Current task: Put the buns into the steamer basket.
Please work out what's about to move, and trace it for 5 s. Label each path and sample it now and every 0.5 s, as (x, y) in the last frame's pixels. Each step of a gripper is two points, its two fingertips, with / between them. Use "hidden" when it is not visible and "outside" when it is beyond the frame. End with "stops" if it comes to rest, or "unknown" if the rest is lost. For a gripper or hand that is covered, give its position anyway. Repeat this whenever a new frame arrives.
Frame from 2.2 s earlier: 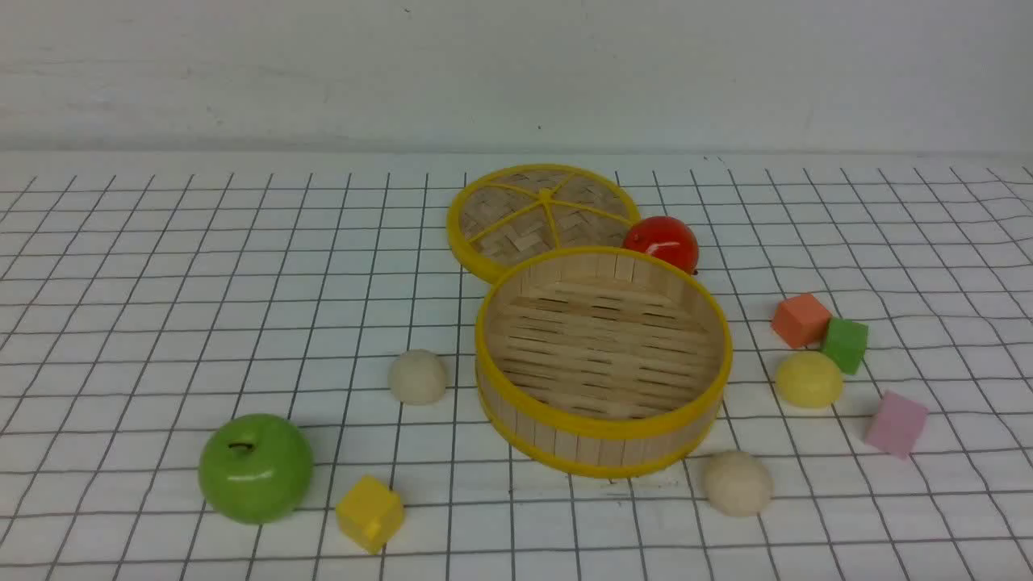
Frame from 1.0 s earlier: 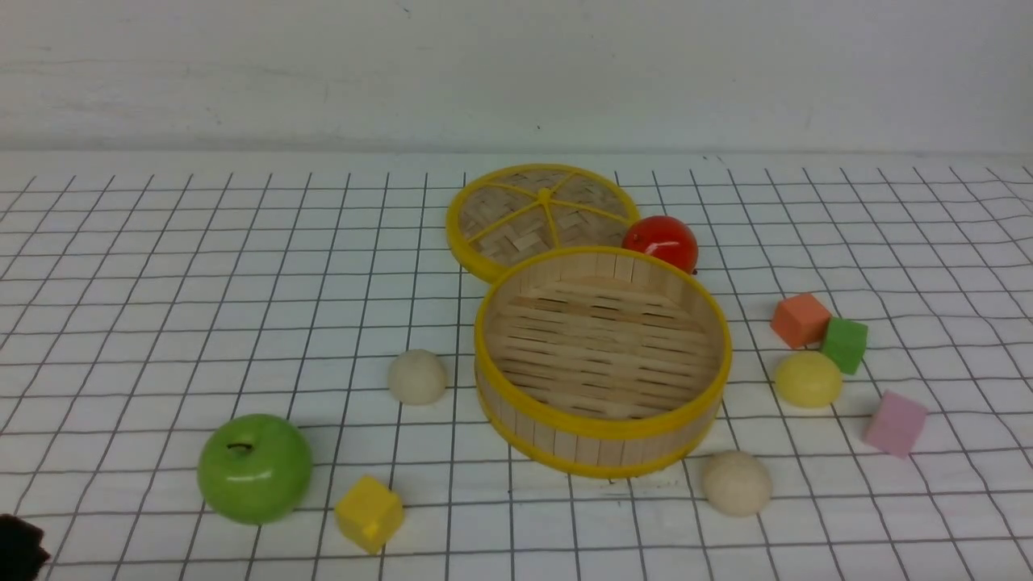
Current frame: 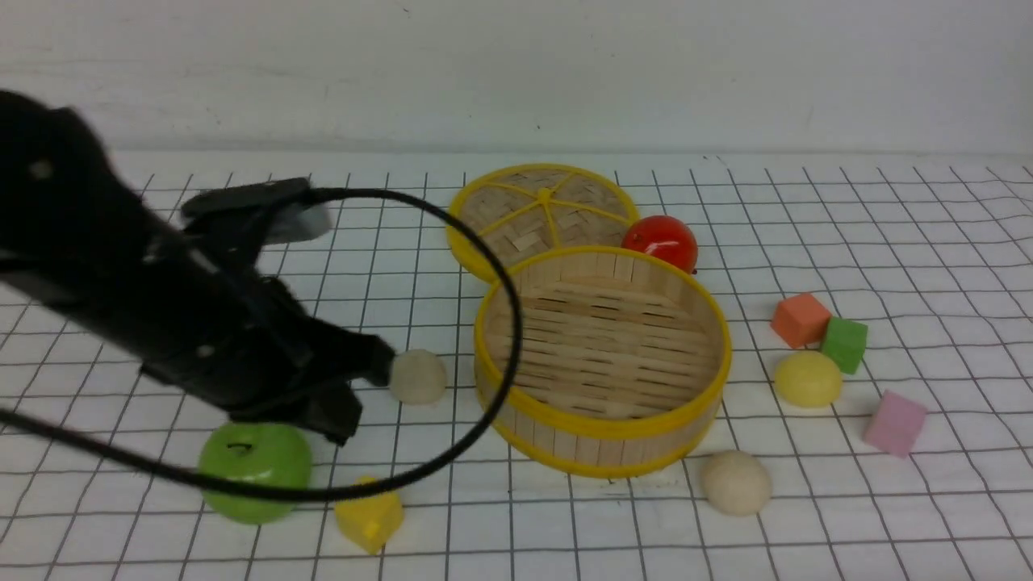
white bun: (418, 376) (418, 376) (417, 376) (417, 376) (507, 315) (548, 351) (553, 362) stops
robot's left gripper: (336, 421)/(336, 421) (397, 352)/(422, 358) (411, 355)/(440, 363) (423, 366)/(423, 366) (476, 267)/(477, 267) (549, 343)/(566, 352) (529, 230)/(571, 243) (376, 357)/(376, 357) (247, 508)/(247, 508) stops
robot's right gripper: outside outside outside outside outside outside outside outside (1020, 557)/outside (834, 482)/(837, 481) (731, 443)/(772, 433)

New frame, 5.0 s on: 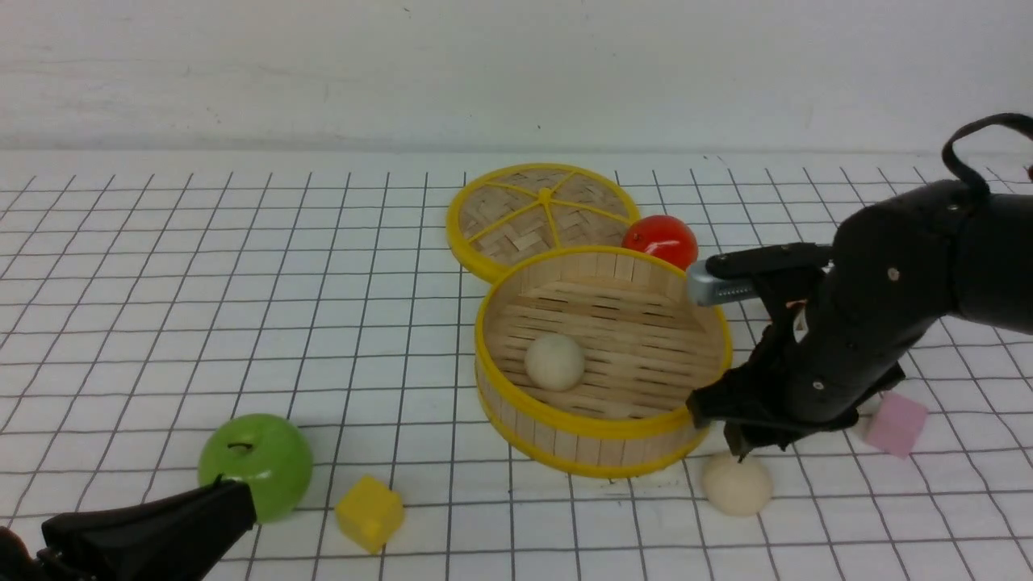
white bun: (736, 483) (705, 432) (675, 381) (648, 347) (633, 379) stops
yellow bun: hidden hidden hidden (809, 379) (809, 379) (809, 379) (808, 379) (801, 374) (705, 287) (613, 305) (602, 313)
robot's right gripper: (731, 443)/(772, 433) (714, 461)/(750, 452) (748, 432)/(753, 431) (633, 340)/(641, 339) (605, 334)/(663, 325) (808, 349)/(850, 346) (787, 356)/(825, 356) (797, 361)/(809, 361) (712, 265)/(714, 264) (598, 297)/(617, 296) (660, 273)/(708, 269)

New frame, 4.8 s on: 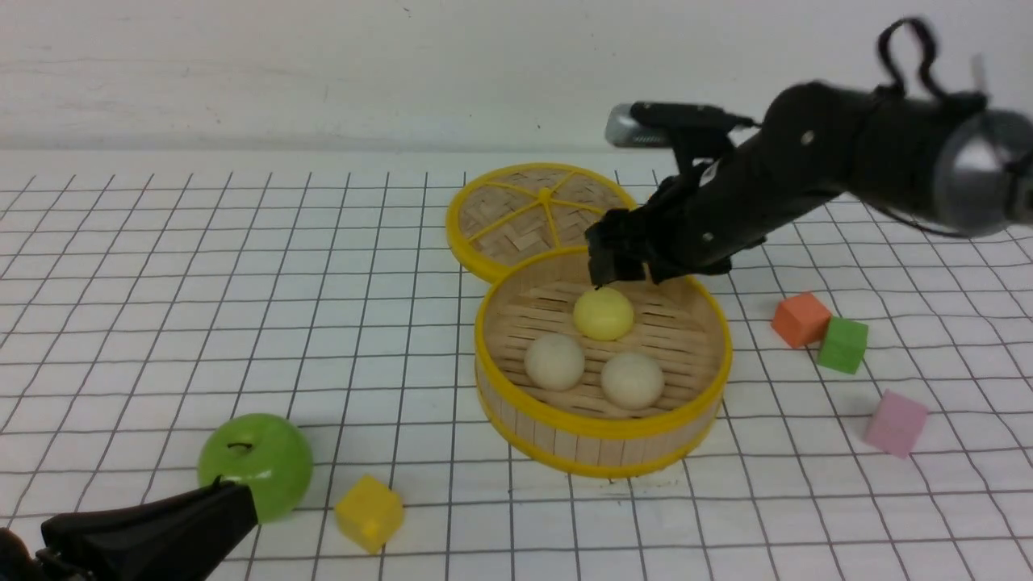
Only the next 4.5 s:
robot's left gripper: (243, 501)/(249, 503) (242, 500)/(250, 504) (241, 500)/(251, 504) (241, 501)/(252, 506) (244, 503)/(256, 509) (244, 504)/(257, 510) (64, 493)/(73, 495) outside stops
robot's right gripper: (594, 275)/(647, 271) (809, 400)/(810, 400) (941, 543)/(941, 543) outside outside stops

